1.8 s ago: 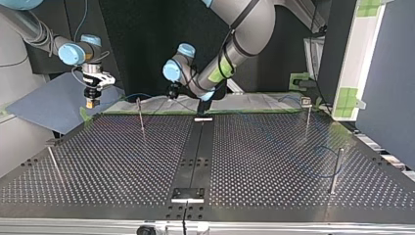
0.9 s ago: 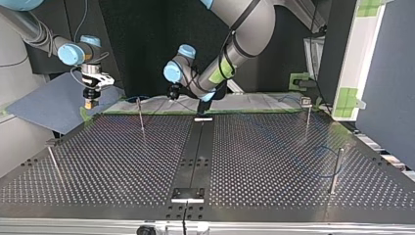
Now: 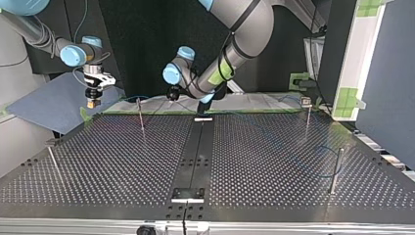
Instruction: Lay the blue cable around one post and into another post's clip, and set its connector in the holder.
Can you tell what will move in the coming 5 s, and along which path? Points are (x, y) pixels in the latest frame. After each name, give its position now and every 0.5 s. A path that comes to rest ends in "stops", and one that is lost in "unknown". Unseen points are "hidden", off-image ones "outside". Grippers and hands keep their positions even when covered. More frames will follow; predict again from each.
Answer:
robot's left gripper: (170, 103) (171, 97) (166, 102) (167, 103) (173, 102) (174, 103) (173, 103) (169, 101) (165, 96) (154, 94) (153, 92)

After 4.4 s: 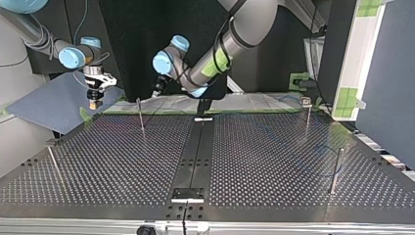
robot's left gripper: (155, 94) (153, 92) (154, 92) (154, 92) (158, 92) (157, 97) (165, 102) (172, 102) (183, 96) (205, 91) (216, 80)

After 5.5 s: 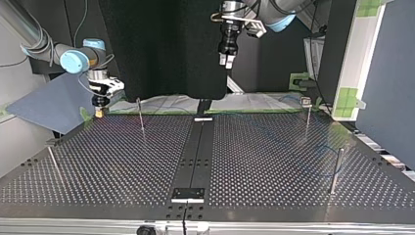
blue cable: (255, 125) (251, 127) (246, 128) (242, 128) (239, 127) (237, 126) stops
robot's left gripper: (225, 65) (236, 49) (249, 33) (252, 31) (250, 31) stops
robot's right gripper: (102, 112) (91, 118) (79, 122) (68, 124) (59, 126) (52, 129) (48, 125) (46, 126) (47, 131) stops

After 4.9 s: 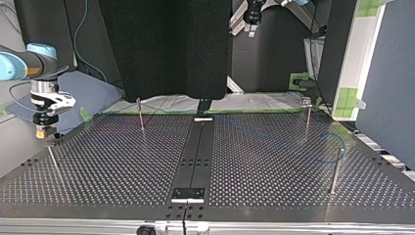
robot's right gripper: (46, 132) (49, 135) (52, 135) (50, 136) (51, 136) (52, 137) (53, 138) stops

